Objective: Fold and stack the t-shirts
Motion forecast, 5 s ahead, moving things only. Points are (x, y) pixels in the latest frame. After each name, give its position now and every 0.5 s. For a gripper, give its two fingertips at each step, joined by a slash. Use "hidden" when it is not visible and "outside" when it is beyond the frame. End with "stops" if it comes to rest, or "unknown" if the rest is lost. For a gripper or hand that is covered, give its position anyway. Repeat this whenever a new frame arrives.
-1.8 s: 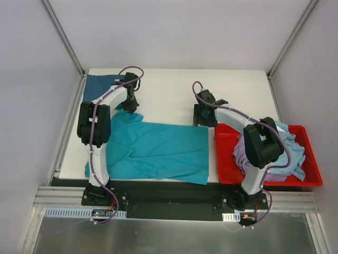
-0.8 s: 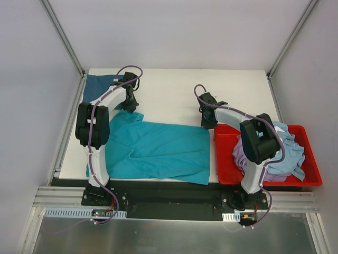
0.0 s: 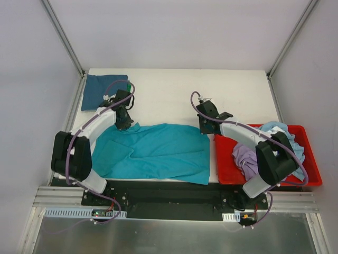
teal t-shirt: (151, 152) (151, 155) (152, 158) (152, 161) (152, 163) (151, 163) (148, 163) (153, 157) (165, 147) (170, 135) (168, 123)
robot's left gripper: (126, 127)/(126, 127) (120, 137)/(121, 137) (117, 145)/(117, 145) (117, 162)/(118, 162) (115, 164)/(117, 162) (109, 160)/(124, 146) (111, 159)/(124, 146) (113, 155)/(126, 142) (139, 127)/(153, 118) (163, 98)/(175, 89) (173, 87)/(181, 77)
robot's right gripper: (204, 130)/(204, 130) (205, 132)/(205, 132) (205, 133)/(205, 133) (205, 140)/(205, 140) (204, 149)/(206, 149) (191, 152)/(206, 146) (178, 153)/(193, 149) (185, 157)/(200, 152) (179, 151)/(194, 147) (174, 159)/(188, 154) (162, 158)/(176, 152)

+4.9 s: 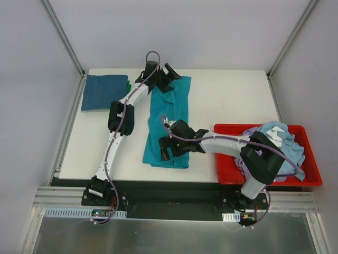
teal t-shirt: (168, 123) (168, 122) (168, 121) (168, 120) (168, 120) (169, 120) (169, 120) (169, 122) (170, 124) (171, 122) (173, 112)
robot's left gripper: (173, 88)/(181, 77) (171, 87)/(180, 77) (160, 107)/(173, 101) (146, 157)/(156, 152) (144, 157)/(152, 154) (144, 161)/(153, 158) (153, 165)/(154, 165) (153, 165)/(153, 164) (150, 169)/(150, 169) (153, 144)/(153, 144) (155, 118)/(155, 118)
robot's right gripper: (162, 159)/(175, 153) (163, 152)/(177, 146) (179, 151)/(195, 145) (183, 156)/(199, 151) (183, 158)/(200, 155) (183, 161)/(200, 158) (183, 162)/(198, 159) (181, 163)/(185, 162) (182, 174)/(182, 174) (186, 150)/(186, 150) (191, 125)/(191, 125)

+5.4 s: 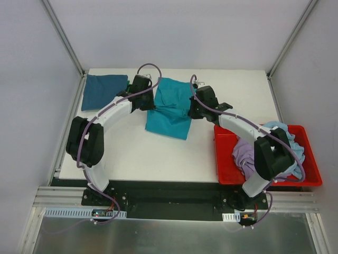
teal t-shirt: (171, 108) (170, 106) (170, 105) (170, 105) (171, 105) (171, 105) (171, 105) (172, 105) (172, 105) (169, 109) (151, 135)
robot's left gripper: (155, 107)/(155, 107) (156, 105)/(156, 105) (152, 102)/(161, 100) (137, 116)/(153, 111) (129, 128)/(145, 122) (130, 129)/(147, 124) (142, 127)/(151, 123) (149, 123)/(150, 122) (149, 122)/(150, 122) (143, 123)/(144, 123) (124, 128)/(125, 128)
robot's right gripper: (189, 114)/(189, 114) (188, 111)/(188, 111) (183, 108)/(193, 108) (169, 116)/(183, 114) (159, 108)/(172, 106) (172, 100)/(186, 96) (179, 137)/(191, 126) (179, 142)/(188, 128) (180, 135)/(184, 128) (179, 139)/(179, 139) (158, 160)/(158, 160)

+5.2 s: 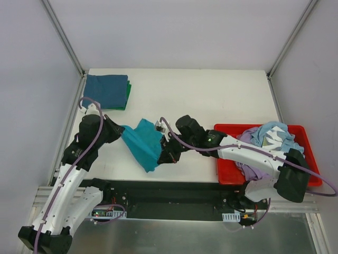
teal t-shirt: (145, 144) (145, 143) (145, 141) (146, 139) (146, 142) (147, 138) (152, 129) (154, 126) (154, 126) (155, 127) (158, 132)
robot's left gripper: (122, 128)/(123, 127) (129, 122)/(129, 122) (136, 113)/(136, 113) (119, 135)/(120, 134) (114, 144)/(114, 144) (119, 132)/(119, 132) (130, 114)/(130, 113) (136, 115)/(140, 112) (133, 107)/(147, 97) (139, 127)/(152, 118) (143, 142)/(156, 134)
robot's right gripper: (158, 162)/(158, 162) (168, 147)/(168, 147) (173, 134)/(173, 134) (159, 156)/(159, 156) (158, 153)/(158, 153) (167, 137)/(167, 137) (176, 119)/(176, 119) (178, 117)/(179, 117) (169, 112)/(183, 109) (160, 120)/(172, 120) (167, 119)/(180, 118)

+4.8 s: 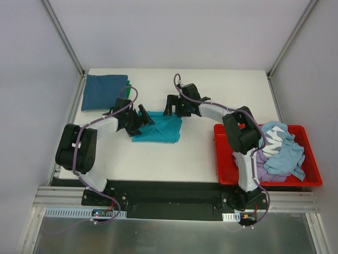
teal t-shirt: (157, 127) (158, 139) (158, 144) (158, 144) (158, 145) (157, 145) (156, 145) (155, 146) (154, 143) stops
robot's left gripper: (141, 133)/(154, 124) (142, 149)/(156, 141) (145, 152)/(159, 146) (144, 154)/(158, 148) (142, 154)/(157, 147) (141, 155)/(156, 149) (143, 151)/(158, 146) (137, 138)/(153, 131) (132, 133)/(147, 125) (129, 118)/(144, 111) (138, 148)/(153, 141)
robot's right gripper: (165, 115)/(178, 115) (172, 120)/(187, 118) (170, 149)/(183, 148) (171, 151)/(177, 150) (178, 148)/(178, 148) (183, 146)/(185, 146) (173, 141)/(186, 137) (163, 148)/(174, 145) (164, 155)/(175, 152) (165, 135)/(178, 131) (158, 123)/(170, 124)

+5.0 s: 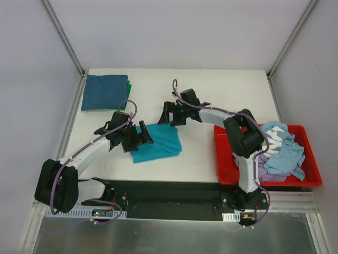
teal t-shirt: (155, 142) (155, 142) (155, 142) (155, 141) (155, 141) (156, 142) (157, 142) (157, 142) (158, 142) (160, 141) (153, 134)
robot's left gripper: (138, 148)/(153, 141) (137, 154)/(152, 148) (134, 150)/(148, 143) (128, 163)/(142, 156) (137, 158)/(139, 157) (138, 158)/(139, 158) (127, 146)/(142, 138) (125, 151)/(141, 143) (133, 150)/(145, 145) (141, 147)/(143, 146) (136, 130)/(137, 130)
robot's right gripper: (159, 123)/(170, 125) (162, 120)/(174, 121) (178, 134)/(191, 132) (174, 153)/(184, 151) (179, 151)/(179, 151) (181, 152)/(181, 152) (180, 128)/(195, 125) (209, 126)/(226, 126) (212, 129)/(230, 129) (220, 128)/(239, 130) (223, 129)/(243, 131)

